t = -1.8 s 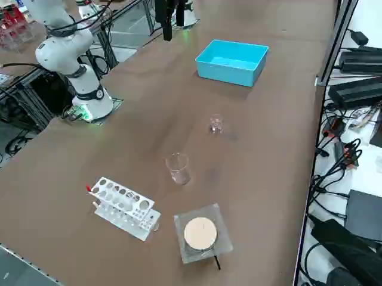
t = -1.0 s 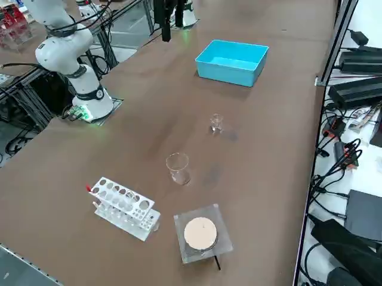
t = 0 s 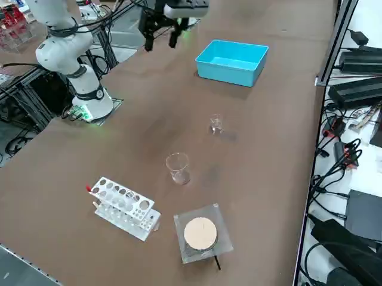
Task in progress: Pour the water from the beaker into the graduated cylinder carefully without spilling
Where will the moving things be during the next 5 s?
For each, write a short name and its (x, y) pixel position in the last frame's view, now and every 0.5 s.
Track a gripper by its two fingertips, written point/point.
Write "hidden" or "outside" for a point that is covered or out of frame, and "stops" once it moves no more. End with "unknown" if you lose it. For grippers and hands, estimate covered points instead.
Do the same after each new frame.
gripper: (148, 50)/(172, 46) (178, 61)/(201, 66) (196, 77)/(216, 83) (201, 97)/(220, 102) (207, 108)/(226, 113) (206, 115)/(225, 120) (207, 116)/(226, 121) (206, 119)/(225, 124) (205, 123)/(223, 128) (208, 126)/(220, 129) (212, 120)/(225, 123)

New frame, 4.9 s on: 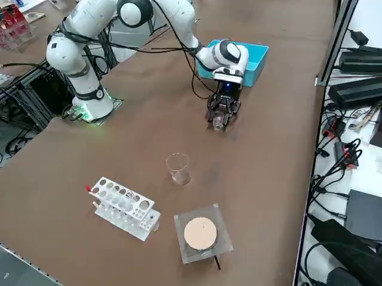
small glass beaker: (218, 122) (208, 123) (198, 124) (191, 132) (183, 140) (179, 144) stops
gripper: (211, 123)/(223, 126) (208, 115)/(221, 120) (189, 128)/(203, 133) (179, 140)/(194, 145) (174, 148)/(188, 154) (172, 146)/(186, 152) (171, 145)/(185, 150) (171, 146)/(186, 150) stops

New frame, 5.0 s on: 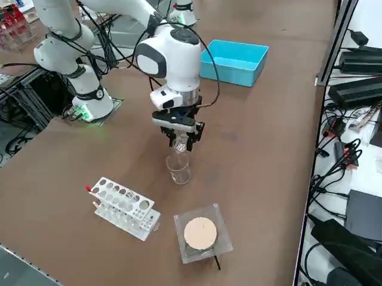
small glass beaker: (180, 144) (178, 144) (184, 138) (199, 125) (214, 112) (216, 117) (216, 121) (215, 124) (214, 127) stops
gripper: (173, 146)/(188, 150) (169, 151)/(184, 154) (172, 140)/(188, 144) (191, 115)/(206, 118) (207, 116)/(221, 118) (210, 120)/(224, 122) (206, 131)/(219, 133) (204, 131)/(220, 134) (205, 126)/(225, 129) (210, 105)/(231, 108) (210, 86)/(231, 90)

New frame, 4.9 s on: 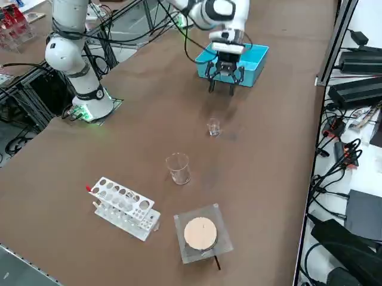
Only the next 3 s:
gripper: (210, 92)/(231, 96) (205, 72)/(228, 76) (196, 68)/(218, 69) (189, 59)/(208, 49) (179, 52)/(191, 37) (180, 46)/(191, 33) (180, 50)/(191, 36)

